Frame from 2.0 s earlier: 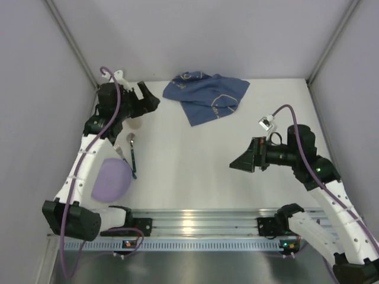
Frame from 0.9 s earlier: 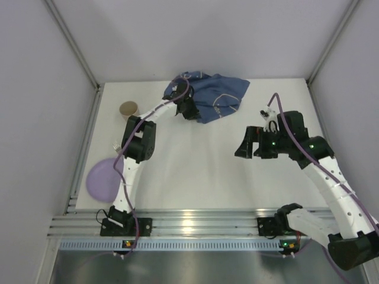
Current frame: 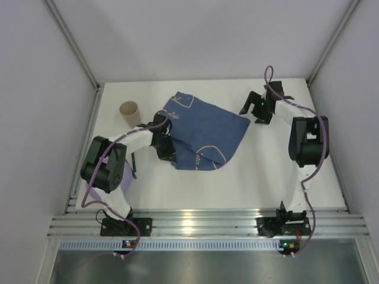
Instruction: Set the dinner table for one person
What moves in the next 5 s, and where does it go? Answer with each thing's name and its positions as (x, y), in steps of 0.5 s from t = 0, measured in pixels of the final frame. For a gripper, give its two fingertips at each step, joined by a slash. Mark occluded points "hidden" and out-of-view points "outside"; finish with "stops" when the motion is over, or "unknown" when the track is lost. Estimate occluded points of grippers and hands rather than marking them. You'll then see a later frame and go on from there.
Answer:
blue cloth placemat: (203, 134) (202, 136) (206, 132) (207, 124) (205, 127) (212, 126) (213, 120) (215, 105) (211, 134) (213, 150) (212, 151)
robot's left gripper: (175, 161)/(175, 161) (172, 165)/(172, 165) (173, 150)/(173, 150) (176, 142)/(176, 142) (172, 148)/(172, 148) (163, 151)/(163, 151) (161, 145)/(161, 145) (170, 75)/(170, 75) (159, 156)/(159, 156) (154, 173)/(157, 172) (136, 149)/(154, 137)
robot's right gripper: (240, 114)/(254, 122) (228, 112)/(235, 116) (260, 120)/(260, 120) (244, 122)/(256, 132) (227, 130)/(229, 131) (261, 147)/(261, 147) (254, 148)/(254, 148) (262, 60)/(262, 60) (253, 166)/(253, 166) (252, 171)/(268, 182) (260, 143)/(277, 154)

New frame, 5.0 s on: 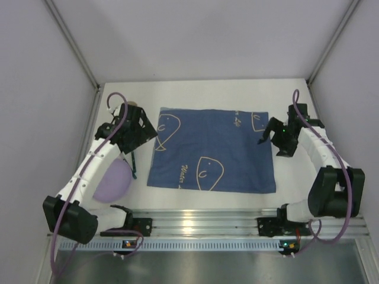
beige cup: (131, 114) (131, 114) (131, 114) (143, 102) (205, 108) (236, 112) (239, 116) (238, 119) (226, 130) stops
robot's left gripper: (135, 147)/(153, 136) (118, 130)/(134, 118) (120, 122)/(133, 112) (131, 107)/(131, 107) (202, 106)/(202, 106) (230, 107)/(230, 107) (224, 110)/(240, 112) (225, 105)/(243, 106) (235, 107)/(254, 110) (141, 101)/(160, 90) (126, 133)/(145, 122)
robot's right gripper: (259, 143)/(277, 154) (247, 135)/(262, 147) (249, 139)/(265, 150) (257, 131)/(275, 141) (257, 145)/(275, 155) (261, 157)/(280, 166) (263, 159)/(282, 169) (260, 162)/(280, 172) (254, 161)/(273, 169) (218, 133)/(240, 131) (215, 128)/(233, 121)

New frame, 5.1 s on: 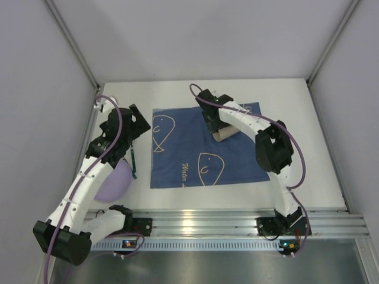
beige cup: (227, 130) (231, 111) (240, 99) (232, 110) (231, 110) (231, 110) (231, 110) (233, 114) (237, 120) stops
green-handled spoon: (133, 152) (133, 152) (133, 152) (133, 152) (133, 152) (133, 152) (133, 152) (133, 152) (134, 150) (153, 146) (212, 141)
robot's left gripper: (126, 133)/(144, 121) (129, 133)/(148, 123) (140, 136)/(158, 127) (139, 135)/(158, 127) (141, 136)/(159, 127) (122, 153)/(139, 143) (125, 153)/(140, 146) (126, 150)/(140, 143) (133, 146)/(134, 145) (138, 134)/(140, 134) (218, 135)/(220, 135)
robot's right gripper: (219, 130)/(234, 124) (238, 117)/(238, 116) (251, 100)/(252, 101) (236, 116)/(244, 118) (230, 108)/(247, 112) (240, 130)/(258, 135) (243, 163)/(251, 166) (246, 172)/(246, 172) (243, 177)/(253, 181) (246, 151)/(266, 156) (254, 163)/(275, 169)

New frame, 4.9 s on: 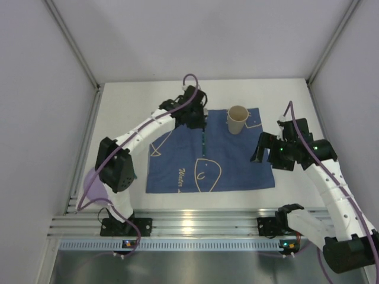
green-handled spoon: (204, 135) (237, 155) stops
purple plate: (107, 183) (107, 183) (107, 183) (107, 183) (107, 183) (107, 183) (120, 170) (184, 142) (203, 153) stops
robot's left gripper: (202, 126)/(203, 126) (236, 148)/(237, 147) (231, 147)/(238, 145) (134, 141)/(143, 137) (119, 166)/(127, 162) (125, 174)/(129, 172) (127, 154)/(127, 154) (209, 140)/(209, 140) (222, 154)/(225, 155) (194, 140)/(214, 137) (116, 167)/(131, 157)
robot's right gripper: (252, 160)/(273, 166) (260, 173)/(282, 178) (259, 174)/(281, 179) (253, 170)/(274, 176) (251, 169)/(272, 174) (250, 170)/(270, 174) (250, 170)/(271, 174) (253, 169)/(274, 173) (256, 172)/(278, 176) (257, 176)/(279, 180) (255, 177)/(277, 181)

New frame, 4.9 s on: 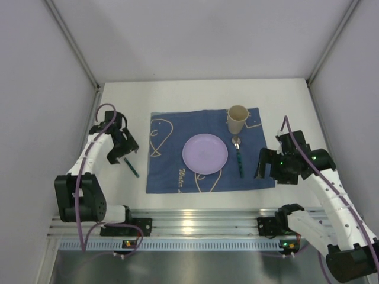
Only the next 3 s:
green-handled fork: (126, 160) (126, 160) (127, 152) (152, 150) (167, 154) stops
robot's left gripper: (119, 162)/(135, 152) (120, 168)/(133, 160) (128, 160)/(128, 160) (155, 141)/(155, 141) (167, 157)/(167, 157) (155, 151)/(174, 148) (138, 136)/(158, 135)
robot's right gripper: (256, 177)/(278, 181) (254, 177)/(276, 181) (253, 177)/(275, 181) (253, 175)/(275, 180) (254, 175)/(276, 179) (252, 174)/(271, 177) (261, 178)/(276, 180)

